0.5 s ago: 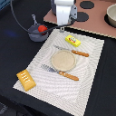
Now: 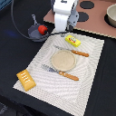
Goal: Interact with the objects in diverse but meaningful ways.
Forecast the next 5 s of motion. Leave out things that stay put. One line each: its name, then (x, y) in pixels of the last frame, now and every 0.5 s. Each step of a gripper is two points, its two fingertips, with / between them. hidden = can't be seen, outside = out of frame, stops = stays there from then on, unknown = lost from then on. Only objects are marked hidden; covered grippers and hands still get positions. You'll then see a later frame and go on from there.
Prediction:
golden toy bread loaf: (26, 80) (26, 80) (26, 80) (26, 80) (26, 80) (26, 80) (26, 80) (26, 80) (24, 81) (24, 81) (35, 74)
gripper: (65, 30)/(67, 27) (60, 37)/(63, 34) (50, 47)/(54, 44) (39, 59)/(44, 56) (28, 72)/(34, 69) (26, 75)/(32, 72) (28, 75)/(33, 72) (22, 80)/(28, 77) (19, 82)/(25, 79) (21, 82)/(27, 78) (32, 78)/(38, 74)

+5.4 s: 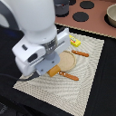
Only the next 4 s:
golden toy bread loaf: (49, 66) (62, 57) (69, 55) (69, 55) (68, 54) (65, 58) (64, 60) stops
gripper: (46, 67)/(52, 63) (61, 58)/(65, 54) (69, 56)/(73, 52) (68, 55)/(72, 52) (66, 56)/(70, 52) (63, 59)/(67, 56) (63, 60)/(67, 56) (72, 52)/(76, 48) (76, 38)/(80, 34)

